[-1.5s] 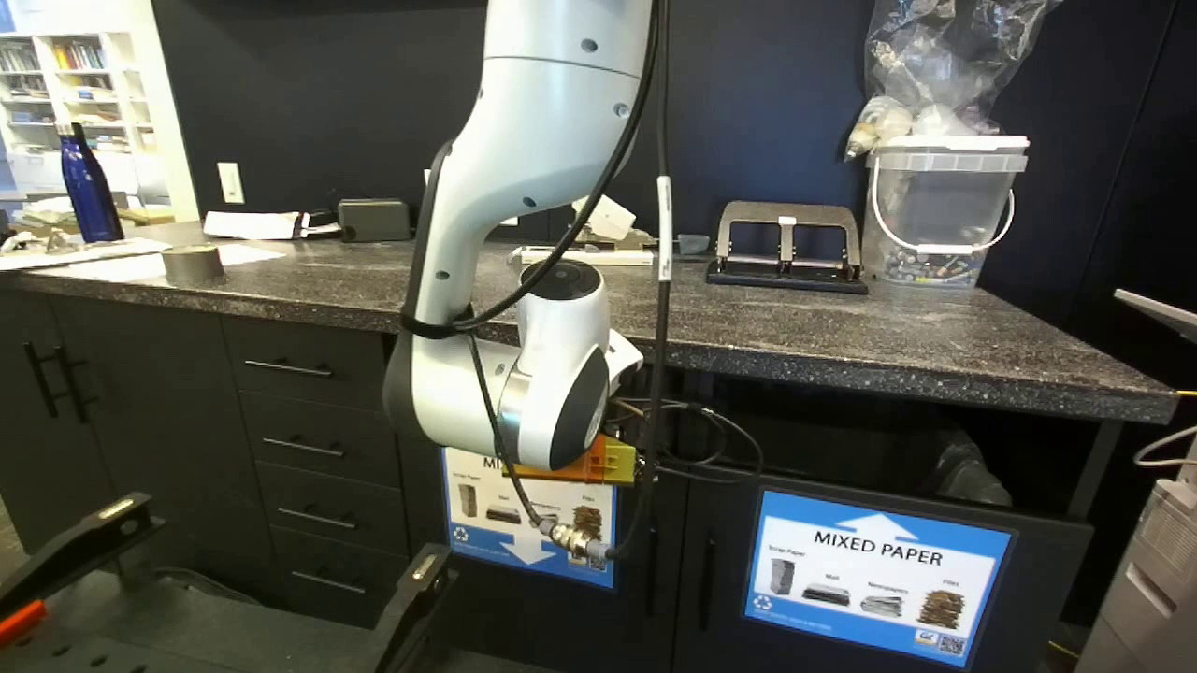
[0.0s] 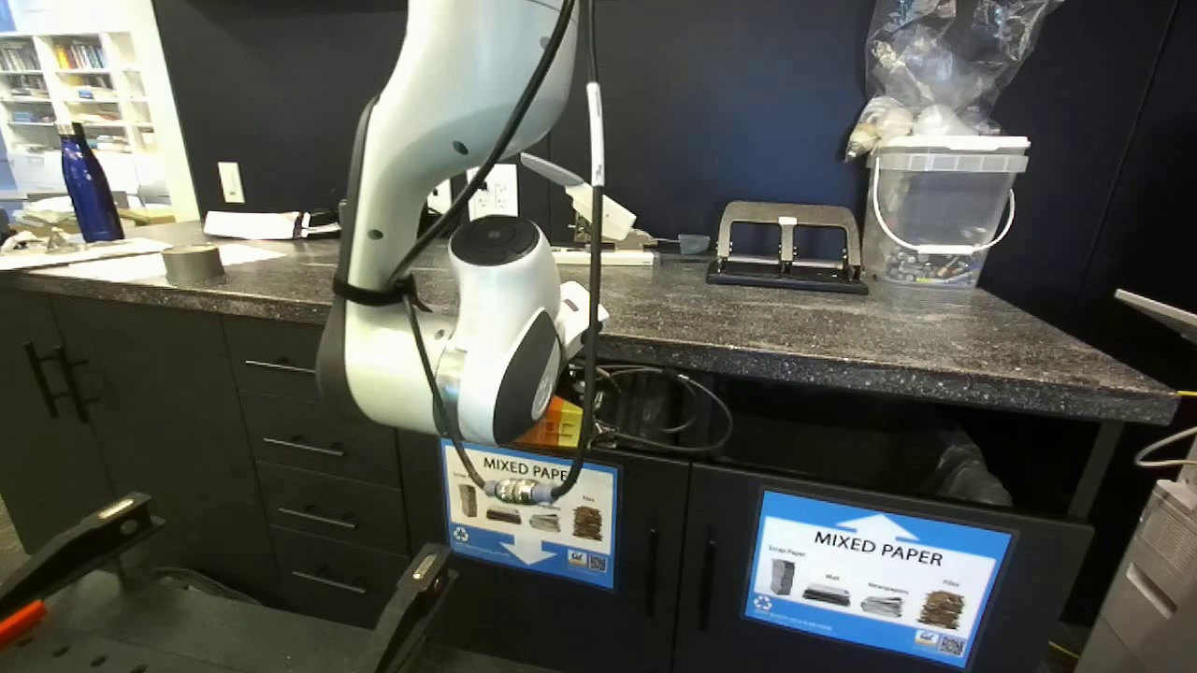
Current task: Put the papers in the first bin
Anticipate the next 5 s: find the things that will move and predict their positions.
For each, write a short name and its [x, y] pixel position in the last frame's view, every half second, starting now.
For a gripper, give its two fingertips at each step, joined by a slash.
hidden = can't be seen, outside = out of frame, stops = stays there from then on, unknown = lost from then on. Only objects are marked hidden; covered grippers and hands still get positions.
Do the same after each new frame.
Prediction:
gripper: [552, 418]/[546, 417] [539, 414]/[533, 413] [549, 403]/[544, 402] [561, 415]/[556, 413] [569, 415]/[563, 414] [582, 422]/[547, 411] [588, 420]/[535, 406] [562, 406]/[506, 393] [569, 368]/[506, 364] [615, 318]/[539, 327] [662, 260]/[580, 278]

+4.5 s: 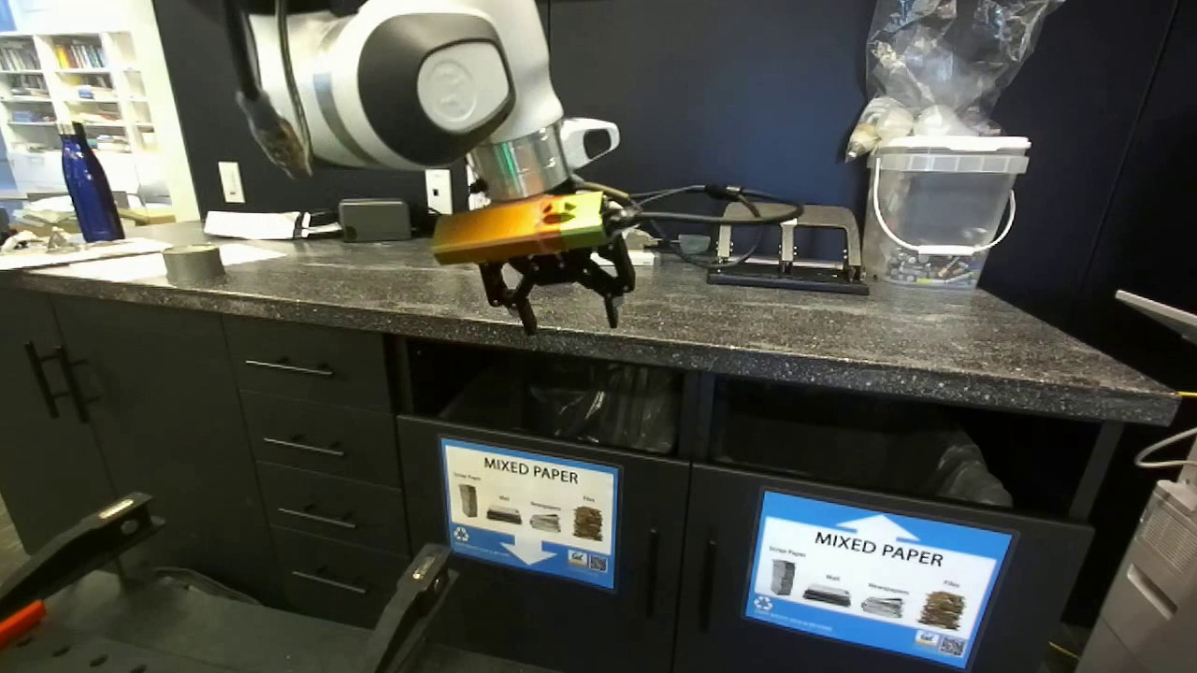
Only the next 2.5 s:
gripper: [612, 320]/[536, 329] [662, 268]/[580, 285] [612, 105]/[525, 121] outside outside/[447, 6] outside/[444, 6]

